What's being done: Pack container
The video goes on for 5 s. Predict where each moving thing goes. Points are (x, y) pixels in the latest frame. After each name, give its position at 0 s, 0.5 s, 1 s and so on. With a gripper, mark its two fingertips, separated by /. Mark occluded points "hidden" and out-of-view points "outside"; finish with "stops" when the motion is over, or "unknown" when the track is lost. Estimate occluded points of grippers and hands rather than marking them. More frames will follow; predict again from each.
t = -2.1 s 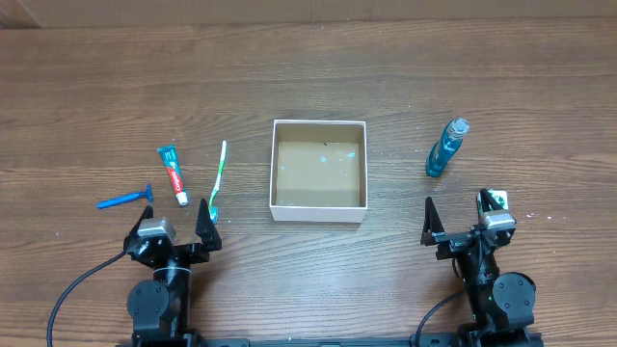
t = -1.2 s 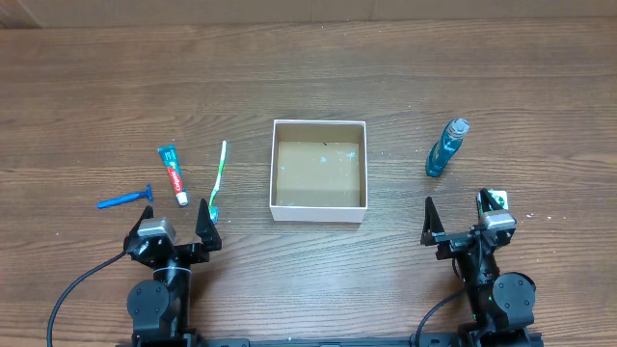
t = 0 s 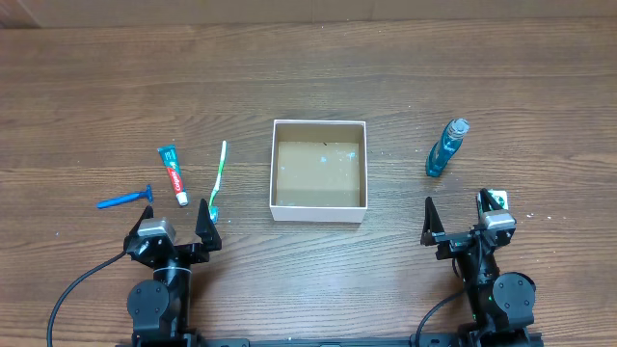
robot's left gripper: (152, 208)/(202, 201) (152, 208)/(202, 201) (151, 211)/(202, 204) (141, 195)/(196, 186) (143, 181)/(199, 169) (148, 180)/(203, 168) stops
robot's right gripper: (429, 198)/(479, 192) (429, 198)/(480, 191) (425, 199)/(472, 196) (432, 146)/(482, 150) (455, 118)/(504, 133) (462, 96)/(511, 114) (435, 115)/(480, 133) (430, 127)/(474, 145) (437, 134)/(475, 148) (430, 134)/(466, 145) (430, 137)/(463, 146)

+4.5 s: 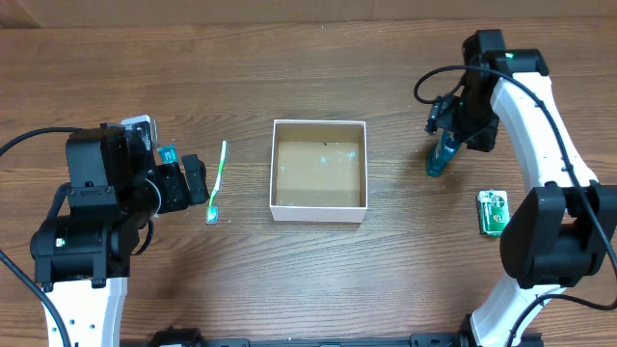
blue mouthwash bottle: (446, 147) (446, 147) (446, 147) (408, 144) (371, 140) (337, 138) (318, 142) (299, 146) (292, 147) stops
robot's right gripper: (431, 134)/(467, 146) (430, 136)/(463, 147) (436, 137)/(459, 144) (439, 138)/(456, 143) (424, 127)/(442, 130) (321, 134)/(341, 132) (298, 145)/(315, 144) (289, 142)/(305, 141) (284, 144)/(312, 141) (283, 121)/(323, 112) (505, 70)/(560, 106)

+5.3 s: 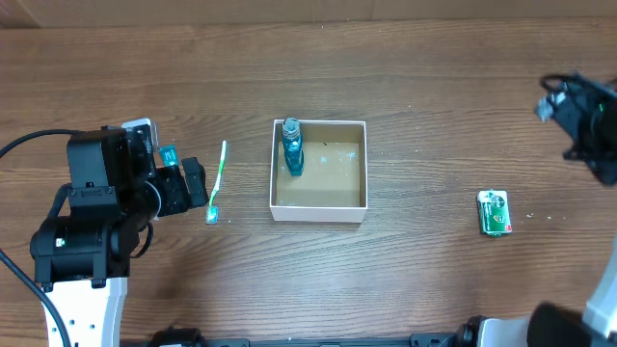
green soap packet: (494, 212) (494, 212) (494, 212) (496, 213) (500, 214) (489, 185) (477, 156) (363, 135) (354, 146) (345, 157) (343, 160)
robot's right gripper: (543, 119)/(588, 163) (505, 182)/(542, 220) (479, 202)/(520, 226) (475, 210)/(516, 232) (482, 214)/(509, 228) (484, 213)/(503, 224) (468, 159)/(490, 167) (352, 139)/(375, 135) (335, 155)/(356, 151) (327, 155)/(357, 149) (428, 84)/(485, 98)

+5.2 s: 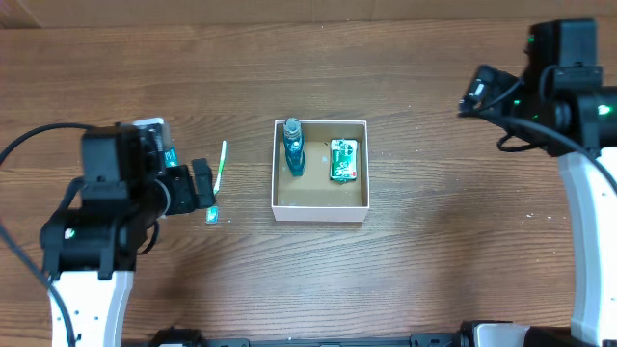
green toothbrush: (218, 182) (218, 182) (218, 182) (218, 183) (215, 184) (210, 183) hidden (319, 158) (319, 163) (318, 167) (317, 171)
robot's left gripper: (156, 182)/(211, 173) (189, 171)/(237, 167) (202, 196)/(245, 193) (209, 193)/(230, 193) (216, 195)/(218, 195) (210, 147)/(212, 147) (299, 137)/(301, 138) (307, 157)/(308, 159) (307, 165)/(308, 166) (296, 152)/(312, 171) (174, 114)/(233, 120)
robot's right gripper: (472, 99)/(524, 125) (467, 153)/(512, 181) stops

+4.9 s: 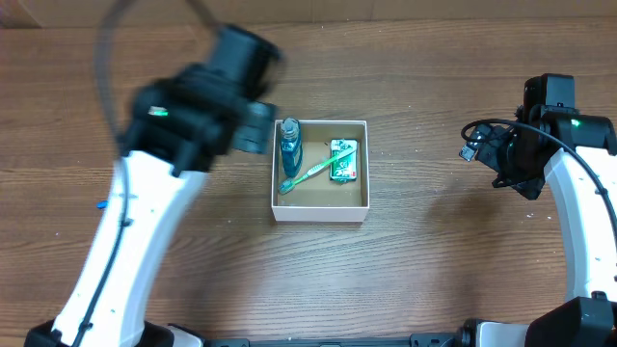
red and teal toothpaste tube: hidden (174, 174) (174, 174) (174, 174) (175, 174) (177, 173) (184, 130) (302, 119) (325, 160) (321, 175) (318, 182)
robot's left gripper: (202, 109)/(258, 123) (130, 159)/(180, 139) (155, 189)/(197, 170) (163, 187)/(201, 169) (174, 182)/(191, 174) (180, 181)/(186, 178) (179, 135)/(180, 135) (310, 113)/(311, 114) (322, 168)/(323, 169) (305, 141)/(325, 161) (135, 121)/(198, 114)

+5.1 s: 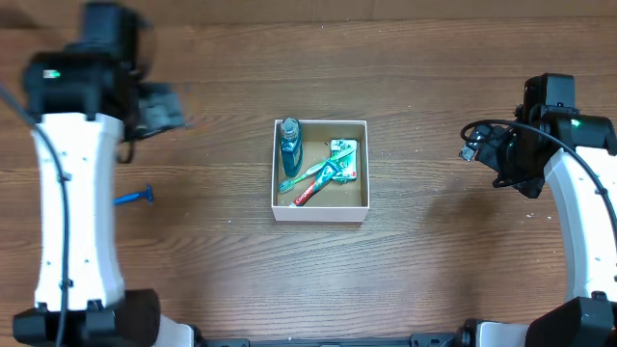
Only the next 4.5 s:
blue razor: (126, 198) (126, 198) (149, 198) (154, 199) (154, 202) (159, 200) (179, 163) (266, 104) (314, 154) (313, 168)
robot's left gripper: (107, 144)/(165, 120) (96, 209)/(119, 163) (127, 228)/(146, 189) (133, 222)/(147, 194) (149, 211)/(153, 202) (155, 205)/(156, 204) (159, 160)/(160, 159) (291, 102)/(292, 103) (316, 146)/(316, 147) (306, 156)/(313, 161)

